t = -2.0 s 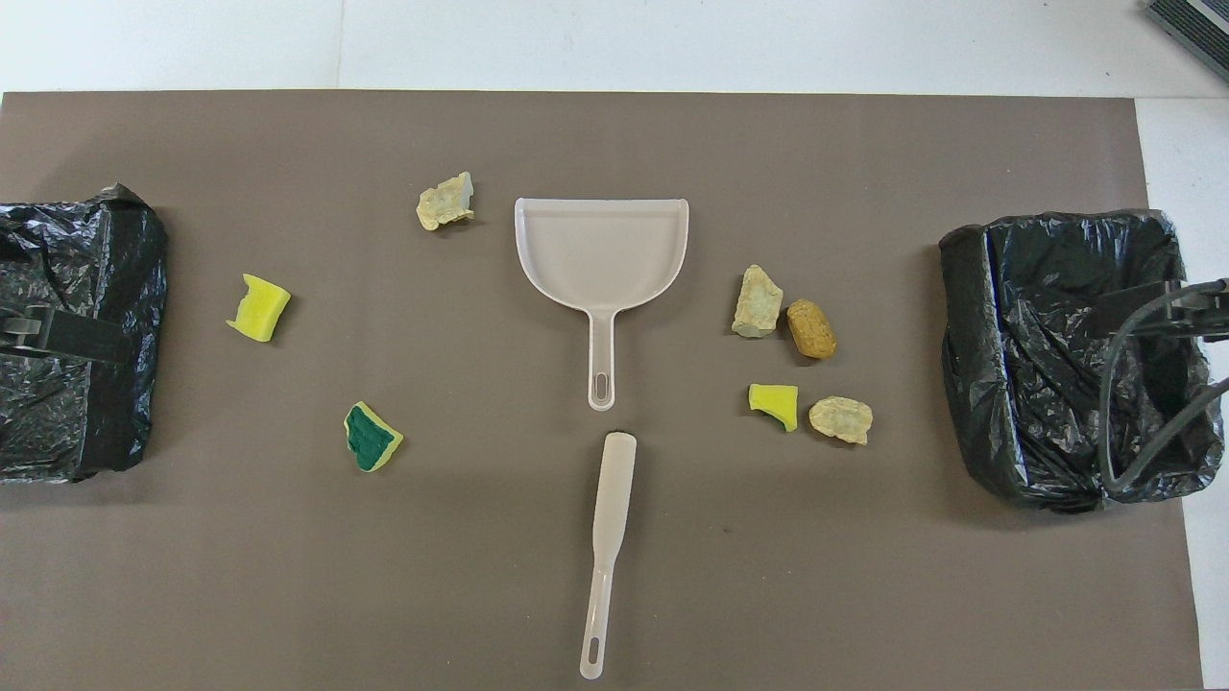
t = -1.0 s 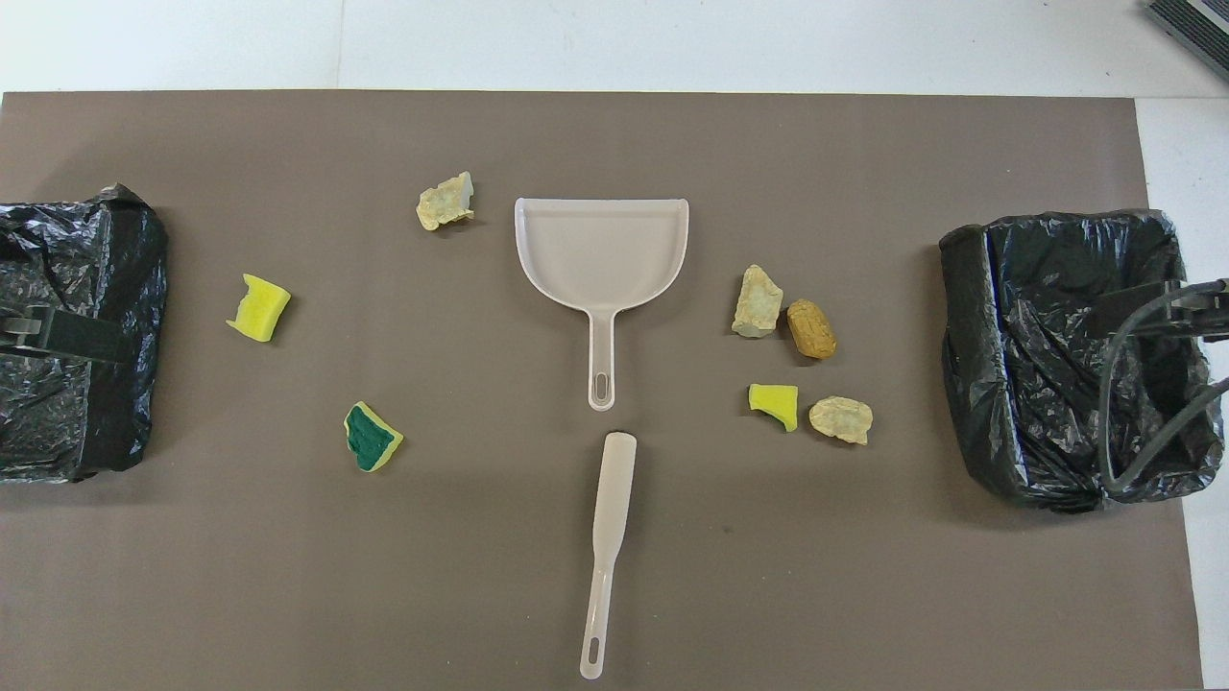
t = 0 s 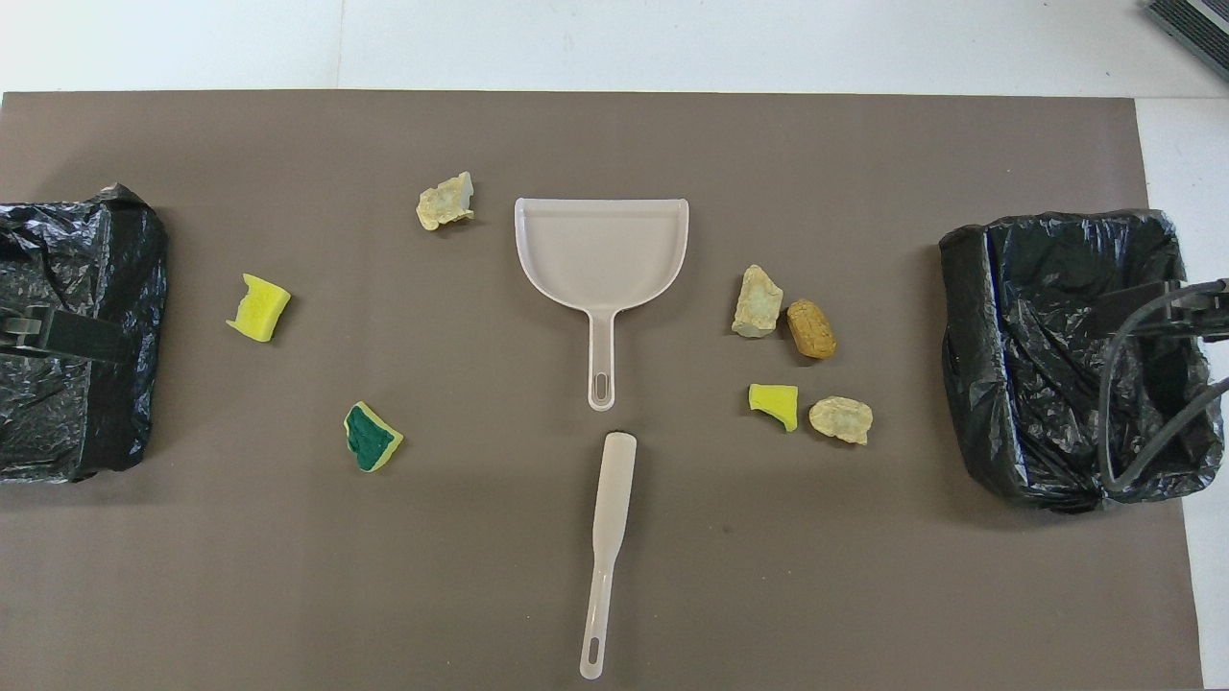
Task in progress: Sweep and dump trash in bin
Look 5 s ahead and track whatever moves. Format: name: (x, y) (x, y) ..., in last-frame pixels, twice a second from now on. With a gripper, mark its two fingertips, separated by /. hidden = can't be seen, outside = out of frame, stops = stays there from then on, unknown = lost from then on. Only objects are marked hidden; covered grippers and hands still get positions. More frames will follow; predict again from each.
robot's left gripper: (114, 347)/(3, 336) (115, 347)/(4, 337) (115, 347)/(4, 337) (117, 349)/(7, 338) (118, 349)/(7, 338) (131, 353)/(23, 341) (133, 354)/(25, 342) (135, 354)/(27, 342) (137, 354)/(29, 342) (154, 360)/(48, 346) (175, 365)/(70, 349)

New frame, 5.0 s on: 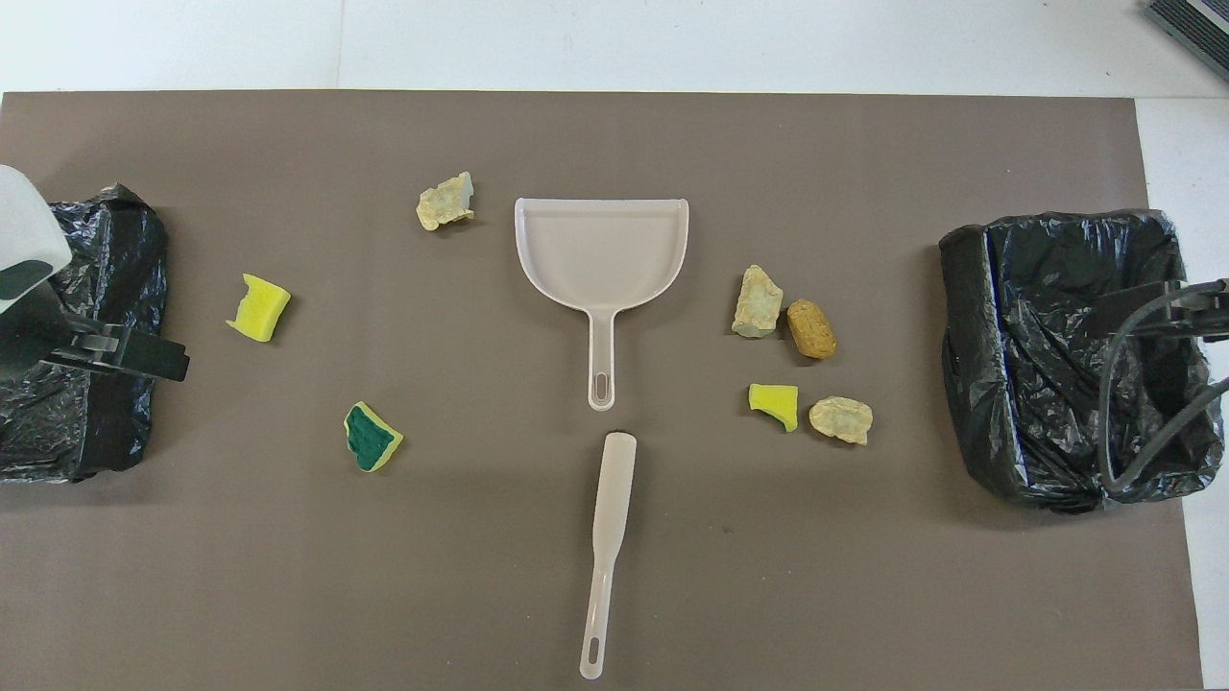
robot's left gripper: (175, 365)/(70, 349) (173, 364)/(69, 348) (256, 357)/(160, 335) (427, 432)/(349, 391) (565, 520)/(493, 482) (630, 610)/(562, 575) (640, 621)/(572, 587) (641, 621)/(573, 590) (629, 618)/(579, 596) (607, 612)/(587, 604) (577, 620)/(555, 612)

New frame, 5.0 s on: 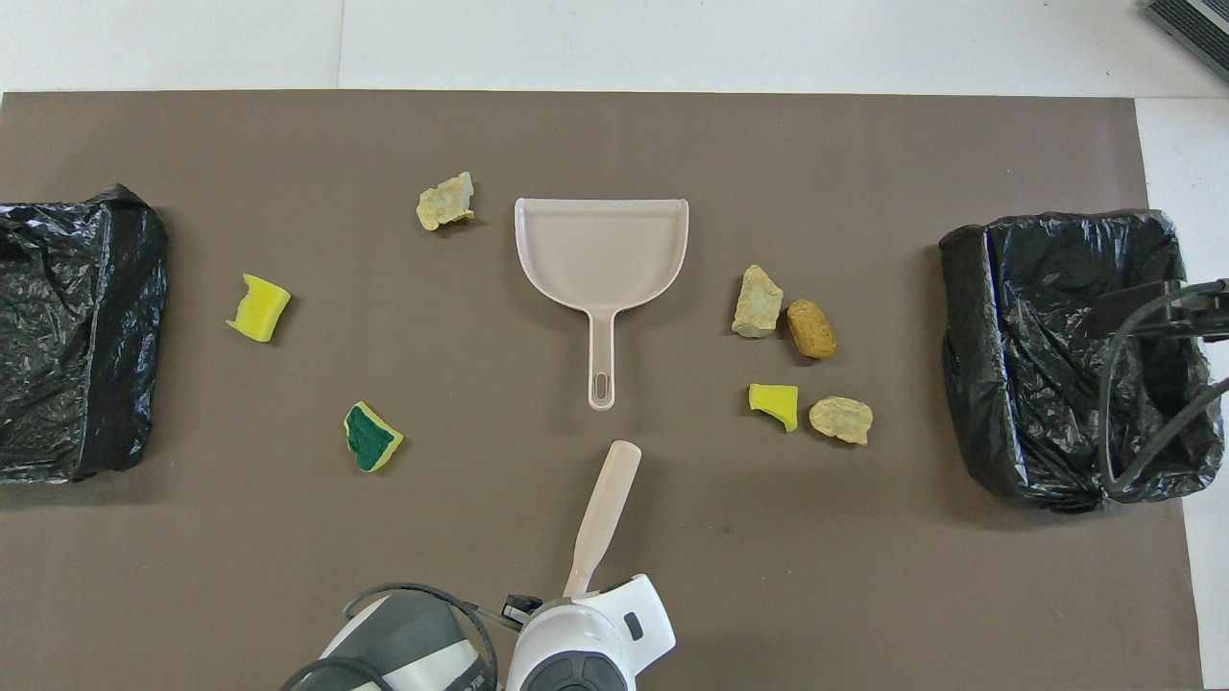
beige hand brush: (586, 557) (531, 557) (475, 503) (405, 379) (380, 274) (379, 207) (382, 200) (370, 251) (338, 243) (359, 209) (380, 190)
robot's left gripper: (577, 620)/(556, 612) (522, 633)/(498, 627) (437, 550)/(410, 545) (368, 409)/(342, 403) (391, 295)/(370, 288) (332, 249)/(317, 234) (331, 250)/(322, 231) (278, 306)/(275, 286) (248, 270)/(243, 248) (301, 226)/(295, 206) (356, 213)/(350, 194)

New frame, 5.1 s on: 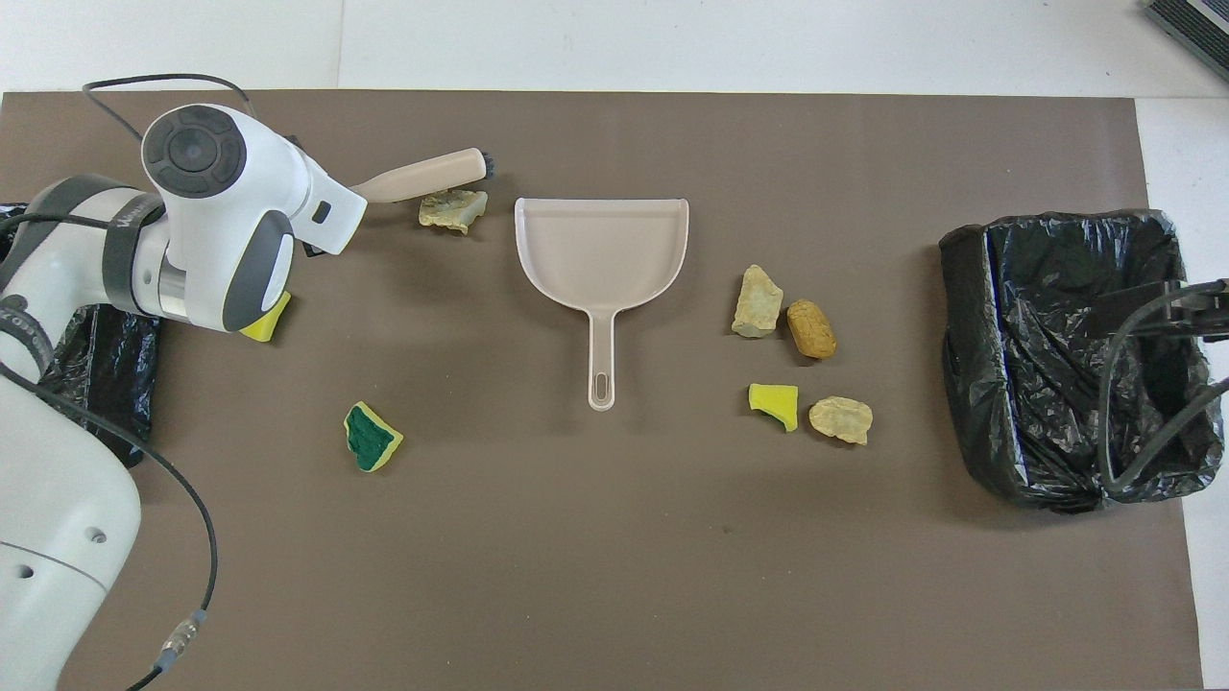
beige hand brush: (382, 188) (386, 234) (365, 288) (302, 332) (240, 313) (175, 307) (164, 314) (217, 341) (277, 370) (331, 399) (275, 423)
beige dustpan: (601, 269) (601, 269) (601, 269) (601, 269) (601, 269) (601, 269) (601, 269) (605, 322) (609, 381) (611, 439) (589, 456)
pale beige foam chunk: (451, 211) (434, 258) (405, 318) (370, 385) (369, 388) (369, 388) (369, 388) (383, 399) (398, 412) (413, 424) (413, 424)
yellow sponge piece: (259, 307) hidden hidden (259, 307) (259, 307) (259, 307) (259, 307) (299, 330) (345, 356) (387, 380) (379, 377)
green and yellow sponge piece: (373, 438) (373, 438) (373, 438) (373, 440) (373, 443) (373, 443) (373, 443) (376, 451) (380, 460) stops
robot's left gripper: (355, 215)/(349, 196) (315, 257)/(315, 237) (253, 342)/(256, 322) (205, 340)/(205, 318) (118, 336)/(106, 316) (124, 370)/(104, 356) (160, 383)/(138, 376) (192, 399)/(171, 395) (240, 438)/(220, 430) (308, 456)/(290, 446) (264, 483)/(241, 482)
robot's right gripper: (1202, 327)/(1094, 326) (1116, 349)/(1010, 355) (849, 365)/(760, 369) (690, 391)/(614, 398) (650, 379)/(578, 382) (625, 373)/(592, 375) (621, 375)/(597, 376) (676, 365)/(651, 376) (733, 406)/(722, 430) (741, 442)/(738, 467) (715, 440)/(715, 466)

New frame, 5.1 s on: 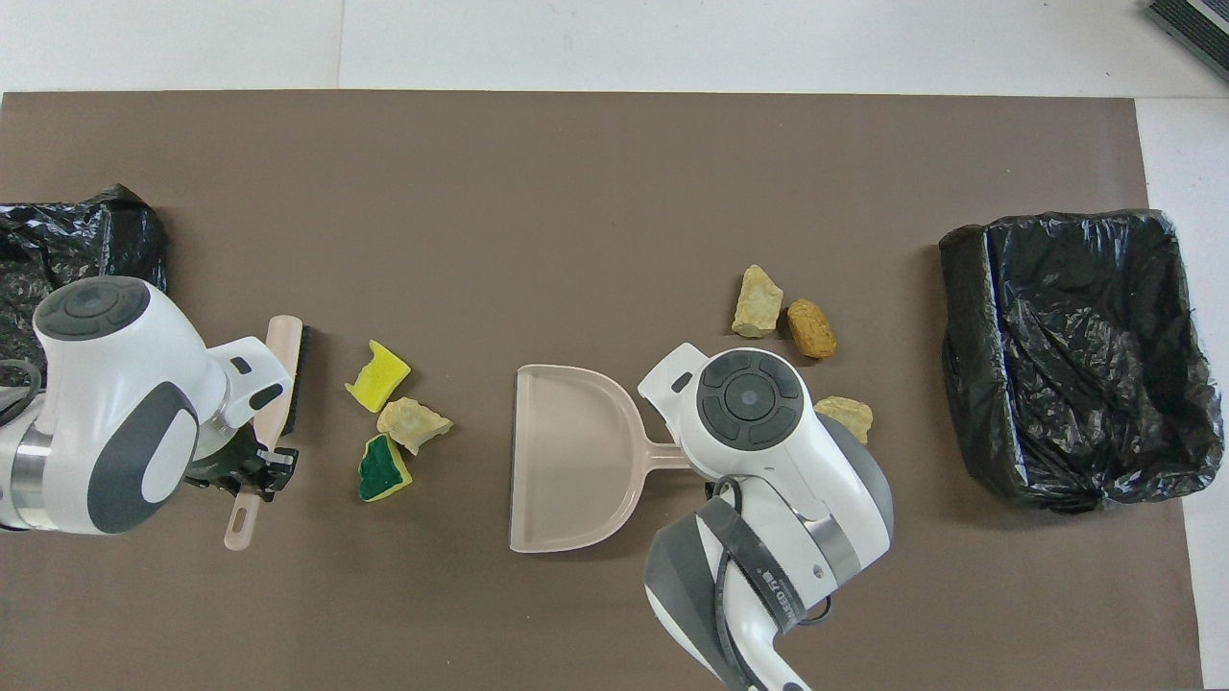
beige hand brush: (267, 426) (320, 483) (392, 495) (465, 505) (505, 505) (448, 465) (419, 447) (496, 495) (550, 536) (562, 552) (566, 556)
beige dustpan: (586, 459) (562, 462) (562, 462) (564, 461) (565, 461) (597, 418) (721, 334) (912, 292) (1051, 319) (1139, 347) (1172, 346)
pale beige foam chunk: (413, 424) (413, 424) (474, 435) (537, 446) (575, 453) (606, 416) (727, 343) (914, 303) (1052, 326) (1143, 350) (1151, 352)
yellow sponge piece: (378, 376) (378, 376) (441, 385) (506, 394) (550, 400) (581, 358) (698, 271) (886, 225) (1015, 253) (1092, 283) (1111, 291)
green and yellow sponge piece: (384, 468) (384, 468) (449, 479) (517, 489) (551, 493) (559, 447) (661, 364) (847, 325) (990, 357) (1085, 390) (1115, 395)
robot's left gripper: (266, 490)/(243, 489) (330, 547)/(308, 548) (424, 559)/(404, 560) (543, 582)/(523, 582) (504, 549)/(483, 551) (423, 496)/(401, 500) (421, 500)/(399, 503) (529, 568)/(506, 572) (583, 612)/(562, 615) (589, 588)/(535, 597) (489, 458)/(414, 470)
robot's right gripper: (712, 442)/(713, 468) (685, 453)/(685, 478) (685, 453)/(684, 478) (685, 453)/(684, 478) (686, 452)/(685, 477) (714, 420)/(710, 446) (852, 356)/(846, 384) (1086, 319)/(1080, 347) outside outside outside

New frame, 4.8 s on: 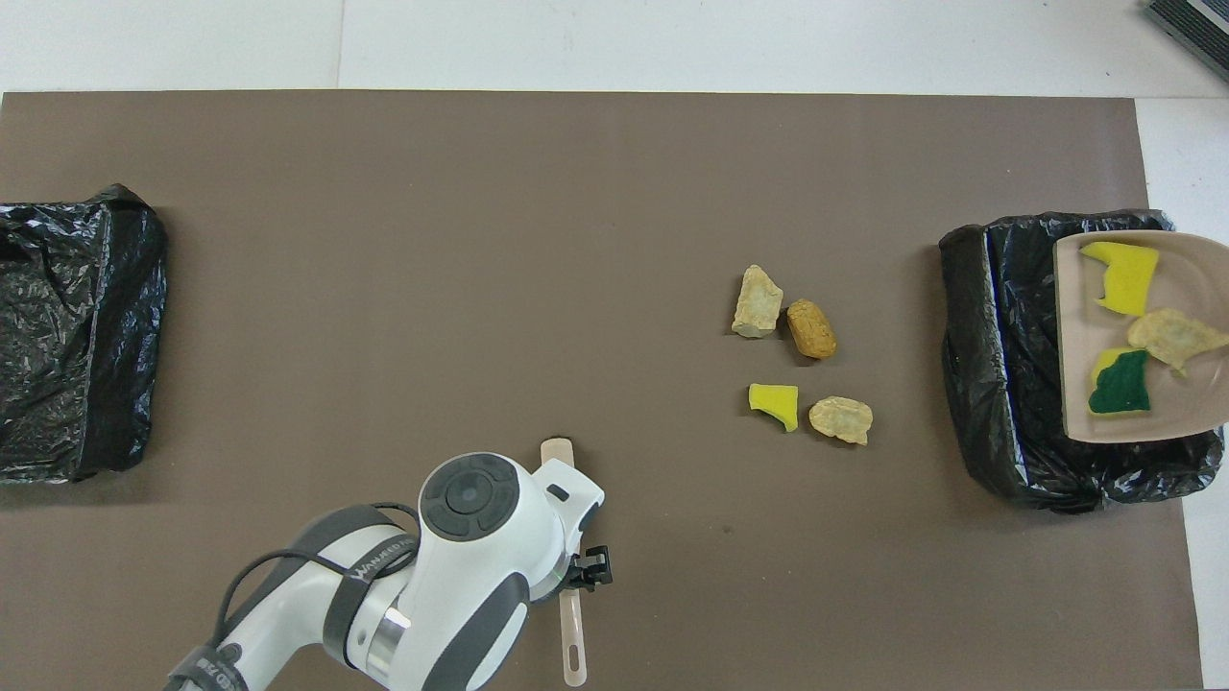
beige dustpan: (1168, 338) (1182, 364) (1191, 361) (1201, 359) (1085, 305) (1026, 291) (967, 276) (942, 271) (899, 230) (765, 238) (611, 287)
pale beige foam chunk: (1175, 340) (1098, 380) (1091, 380) (1091, 380) hidden hidden hidden hidden hidden (1104, 374) (1104, 374)
yellow sponge piece: (1123, 274) (1083, 330) (1079, 330) (1077, 334) hidden hidden (1093, 330) (1093, 330) hidden (1093, 330) (1093, 330)
green and yellow sponge piece: (1119, 380) (1105, 428) (1118, 430) (1120, 430) (1129, 424) hidden hidden hidden hidden (1129, 424) (1129, 424)
robot's left gripper: (523, 494)/(449, 507) (413, 383)/(336, 395) (275, 322)/(188, 326) (197, 306)/(98, 308) stops
robot's right gripper: outside outside outside outside (1195, 357)/(1172, 387) (1160, 361)/(1135, 389) (1160, 361)/(1135, 389) (1048, 343)/(1020, 364) (1039, 309)/(1013, 327) (829, 350)/(801, 358) (622, 393)/(596, 393)

